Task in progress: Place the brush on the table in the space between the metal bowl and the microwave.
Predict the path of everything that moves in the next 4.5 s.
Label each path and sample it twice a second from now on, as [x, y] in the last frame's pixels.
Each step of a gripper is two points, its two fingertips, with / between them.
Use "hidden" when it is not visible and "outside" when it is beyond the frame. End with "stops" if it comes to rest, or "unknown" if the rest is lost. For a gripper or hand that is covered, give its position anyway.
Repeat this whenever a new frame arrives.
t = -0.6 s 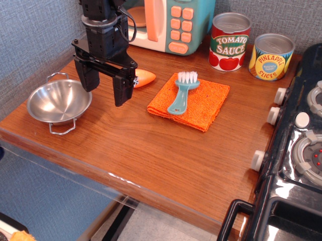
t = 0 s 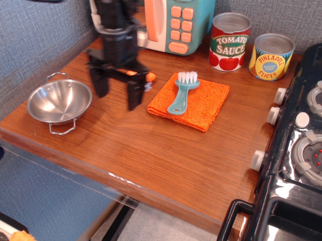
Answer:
teal brush with white bristles: [184, 93] [184, 93] [184, 93] [184, 87] [185, 76] [135, 48] [103, 36] [100, 47] [97, 58] [95, 67]
black robot gripper: [102, 96]/[133, 109] [131, 96]/[160, 106] [160, 96]/[187, 104] [174, 91]/[196, 97] [178, 83]/[194, 87] [127, 55]/[143, 59] [95, 40]/[112, 45] [91, 43]/[111, 49] [87, 47]/[111, 54] [84, 50]/[110, 57]

